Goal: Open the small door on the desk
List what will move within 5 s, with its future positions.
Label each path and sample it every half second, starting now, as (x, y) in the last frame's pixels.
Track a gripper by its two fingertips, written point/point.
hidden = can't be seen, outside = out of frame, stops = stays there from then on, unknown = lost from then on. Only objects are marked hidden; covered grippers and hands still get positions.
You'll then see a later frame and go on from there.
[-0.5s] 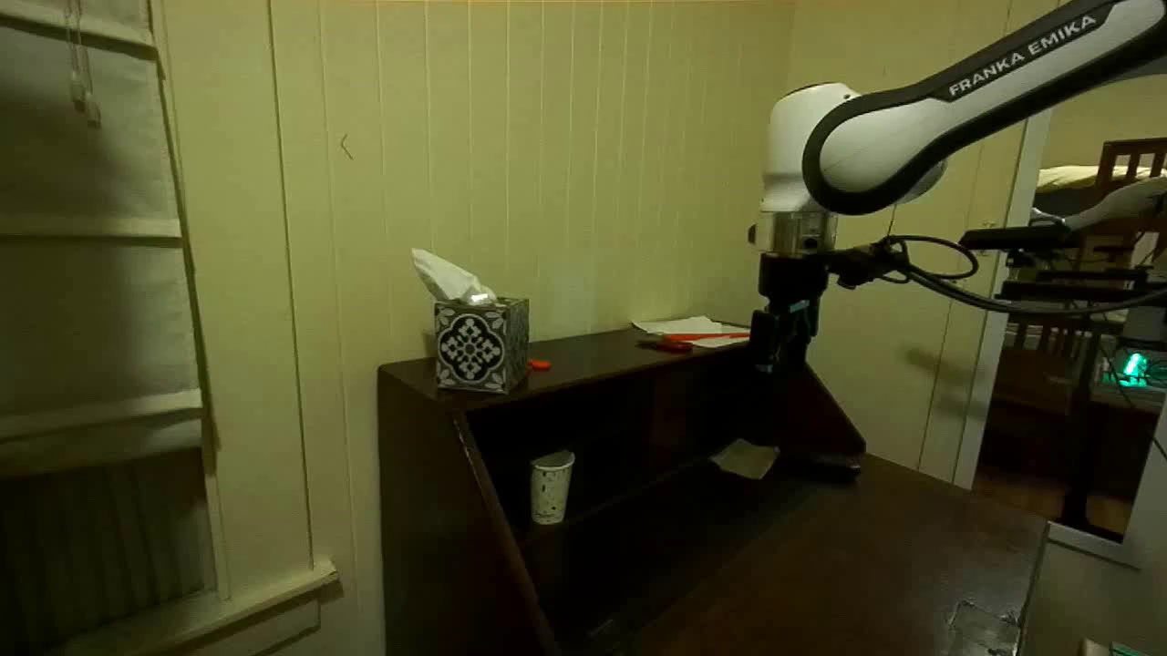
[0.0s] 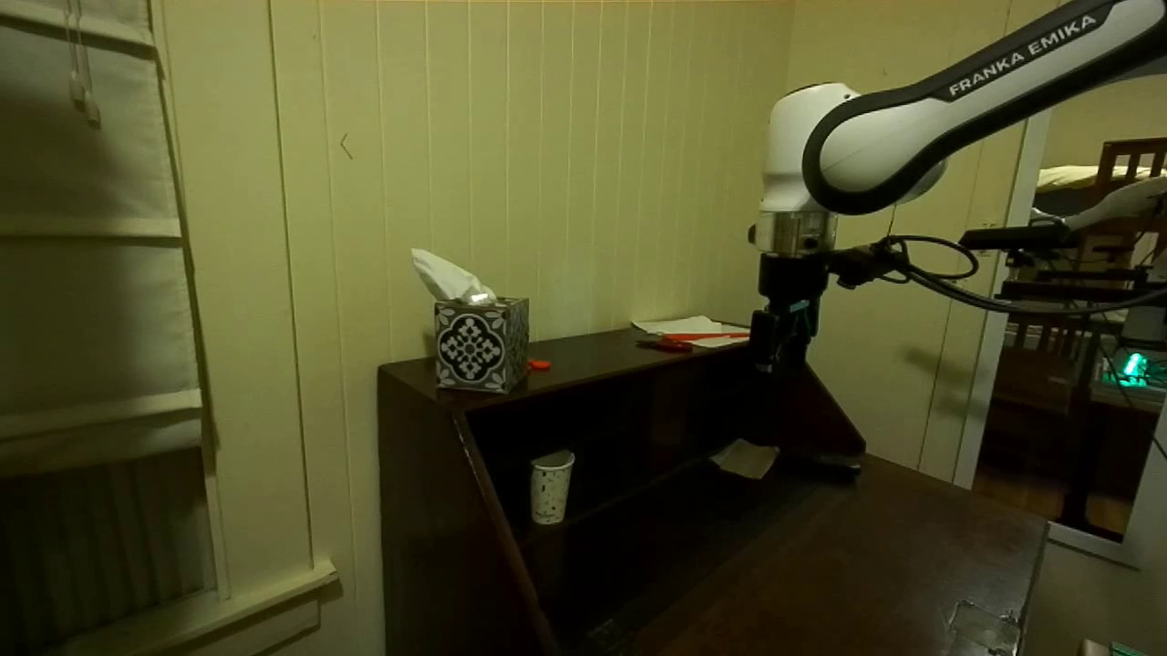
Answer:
gripper: (796, 367)/(766, 386) (728, 368)/(710, 377) (688, 401)/(687, 402) (685, 403)/(685, 403) (675, 398)/(674, 398) (654, 391)/(654, 391) (646, 397)/(646, 397) (646, 397)/(646, 397) (650, 397)/(650, 397) (651, 398)/(651, 398) (680, 416)/(680, 417)

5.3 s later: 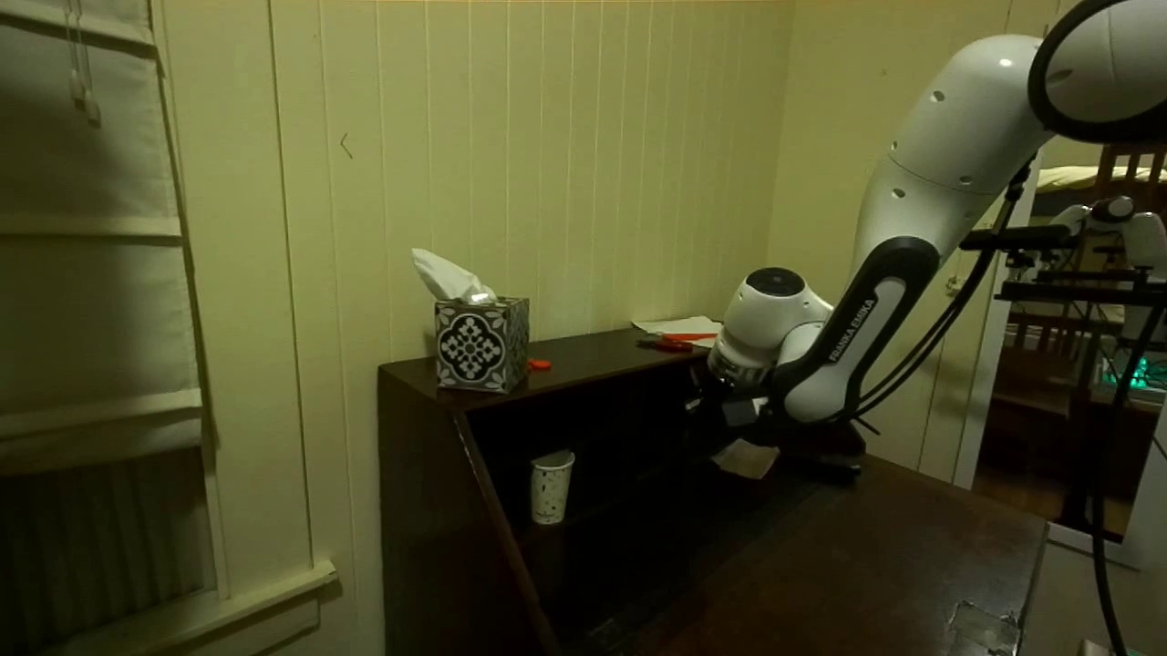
small dark wooden door: (689, 425) (689, 425) (690, 425) (693, 425) (700, 428) (710, 429) (722, 431) (731, 432) stops
gripper: (706, 429)/(706, 429) (691, 410)/(691, 410) (684, 384)/(684, 384) (683, 387)/(683, 387) (694, 393)/(694, 393) (712, 384)/(711, 384) (739, 386)/(739, 386) (757, 388)/(757, 388) (754, 396)/(753, 396) (729, 408)/(722, 410) (742, 393)/(717, 399)

